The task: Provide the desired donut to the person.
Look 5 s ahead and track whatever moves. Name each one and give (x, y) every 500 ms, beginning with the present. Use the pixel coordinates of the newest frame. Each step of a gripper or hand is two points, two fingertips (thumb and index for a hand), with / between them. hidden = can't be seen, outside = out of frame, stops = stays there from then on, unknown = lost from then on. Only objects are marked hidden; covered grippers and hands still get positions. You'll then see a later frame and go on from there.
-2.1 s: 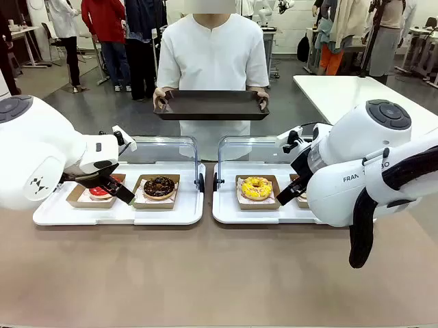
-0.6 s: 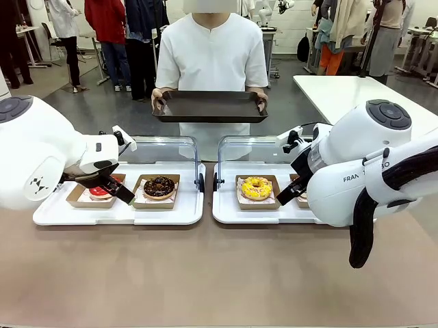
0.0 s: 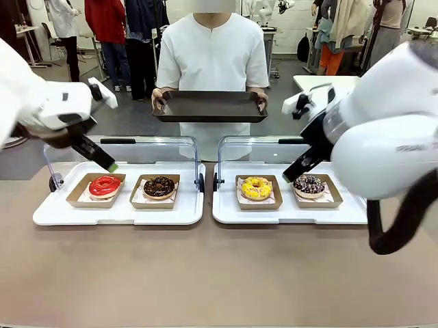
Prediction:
hand on the right: (258, 95)/(261, 109) (259, 94)/(261, 109) (259, 94)/(261, 109) (259, 94)/(261, 109) (259, 94)/(262, 109) (260, 94)/(262, 109) (260, 94)/(262, 109) (259, 95)/(262, 109) (258, 95)/(260, 109) (263, 74)/(277, 77) (268, 100)/(279, 111)
robot's left gripper: (116, 172)/(93, 155) (92, 148)/(69, 129) (88, 150)/(66, 130) (87, 146)/(65, 129) (62, 129)/(54, 123) (26, 129)/(31, 121) (10, 136)/(16, 124) (8, 138)/(17, 121) stops
robot's right gripper: (309, 164)/(285, 181) (339, 134)/(313, 156) (342, 129)/(316, 152) (336, 128)/(314, 148) (364, 123)/(359, 130) (399, 121)/(400, 128) (428, 137)/(435, 147) outside outside outside (437, 131)/outside

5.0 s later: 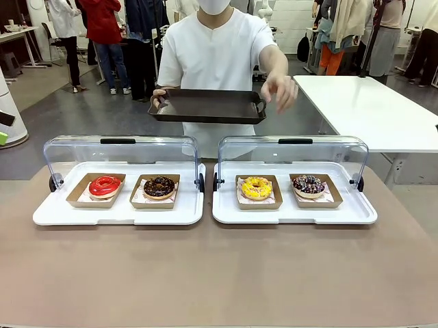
black serving tray: (207, 107) (204, 106) (198, 106) (192, 107) (193, 107) (198, 107) (203, 107) stops
hand on the left: (165, 92)/(158, 106) (166, 92)/(158, 105) (157, 92)/(149, 106) (151, 94)/(144, 107) (153, 94)/(145, 107) (158, 93)/(151, 107) (162, 93)/(155, 107) stops
hand on the right: (268, 100)/(279, 111) (256, 121)/(253, 138) (248, 125)/(252, 143) (250, 118)/(255, 138) (248, 117)/(252, 136) (253, 115)/(255, 134) (257, 115)/(256, 133) (255, 115)/(254, 132) (253, 115)/(251, 131) stops
robot's right gripper: (437, 131)/outside outside outside outside outside outside (382, 121)/(393, 143) (326, 149)/(337, 177) (316, 175)/(327, 202) (316, 169)/(327, 197) (309, 178)/(319, 204)

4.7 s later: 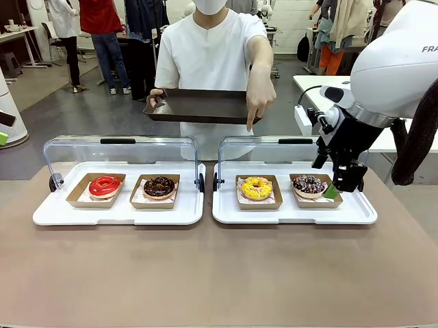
hand on the right: (250, 114)/(249, 131) (251, 113)/(250, 130) (251, 113)/(249, 129) (250, 113)/(248, 128) (250, 113)/(248, 129) (253, 114)/(248, 130) (256, 115)/(248, 131) (258, 115)/(248, 130) (258, 115)/(247, 129) (264, 89)/(271, 102) (263, 87)/(272, 100)
robot's right gripper: (316, 169)/(327, 197) (296, 184)/(302, 208) (272, 184)/(273, 205) (272, 184)/(273, 204) (272, 187)/(274, 207) (270, 188)/(273, 209) (272, 190)/(276, 211) (275, 190)/(278, 211) (274, 194)/(276, 213) (273, 198)/(274, 211) (273, 204)/(273, 206)

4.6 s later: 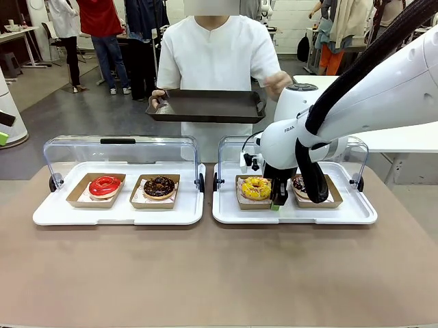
yellow donut in a paper box: (259, 192) (261, 191) (263, 190) (269, 187) (276, 170) (277, 157) (276, 156) (276, 156) (276, 156) (276, 155) (265, 116)
black serving tray: (206, 106) (207, 106) (208, 106) (208, 105) (209, 105) (208, 106) (205, 113) (204, 117) stops
hand on the left: (164, 92)/(156, 107) (165, 92)/(157, 106) (165, 92)/(158, 106) (166, 92)/(157, 105) (165, 92)/(157, 105) (163, 94)/(154, 106) (158, 101)/(148, 113) (156, 104)/(145, 117) stops
hand on the right: (266, 83)/(276, 96) (262, 88)/(270, 101) (259, 94)/(264, 107) (257, 96)/(262, 109) (258, 95)/(264, 109) (259, 95)/(265, 109) (259, 100)/(266, 117) (260, 103)/(267, 121) stops
robot's right gripper: (273, 201)/(274, 209) (273, 205)/(273, 205) (275, 204)/(275, 204) (284, 195)/(284, 196) (300, 184)/(301, 184) (297, 160)/(297, 160) (297, 161)/(297, 161) (297, 161)/(298, 161) (297, 161)/(298, 161) (297, 160)/(297, 160) (290, 118)/(290, 118)

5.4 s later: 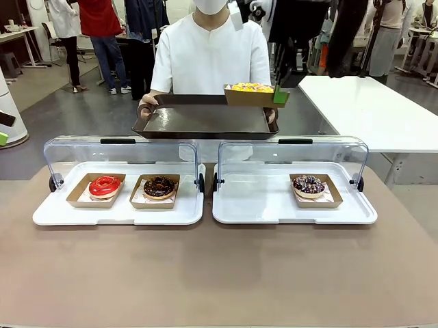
yellow donut in a paper box: (256, 95) (243, 96) (237, 100) (240, 107) (241, 109) (242, 111) (243, 112) (243, 113) (242, 112) stops
robot's right gripper: (277, 102)/(277, 102) (255, 101)/(255, 102) (255, 108)/(255, 109) (256, 113)/(256, 113) (255, 113)/(255, 113) (258, 116)/(258, 116) (260, 120)/(260, 121) (256, 108)/(259, 122) (255, 107)/(259, 122) (255, 105)/(260, 122) (282, 105)/(291, 124)

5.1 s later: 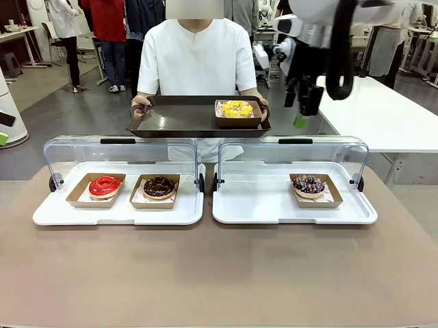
yellow donut in a paper box: (238, 113) (239, 111) (240, 111) (242, 110) (245, 110) (247, 110) (247, 110) (248, 111) (249, 111) stops
black serving tray: (198, 117) (199, 115) (203, 114) (208, 113) (213, 113) (216, 113) (216, 113) (217, 113) (219, 113) stops
hand on the left: (150, 105)/(138, 117) (151, 103)/(139, 115) (155, 102)/(145, 113) (162, 102)/(153, 112) (169, 102)/(162, 111) (172, 102)/(165, 111) (172, 101)/(166, 111) (174, 102)/(167, 112) (172, 101)/(166, 112) (169, 100)/(165, 113) (167, 100)/(164, 113)
hand on the right: (261, 101)/(263, 120) (261, 100)/(263, 118) (261, 100)/(264, 116) (261, 100)/(265, 116) (262, 100)/(265, 115) (263, 100)/(267, 115) (262, 100)/(267, 115) (263, 100)/(268, 115) (265, 101)/(269, 115) stops
robot's right gripper: (289, 109)/(299, 129) (301, 129)/(311, 150) (300, 125)/(310, 146) (300, 125)/(310, 146) (300, 125)/(310, 146) (315, 122)/(326, 138) (358, 105)/(371, 116) (370, 114)/(384, 129) (387, 128)/(405, 144) (390, 130)/(408, 147) (389, 130)/(408, 147)

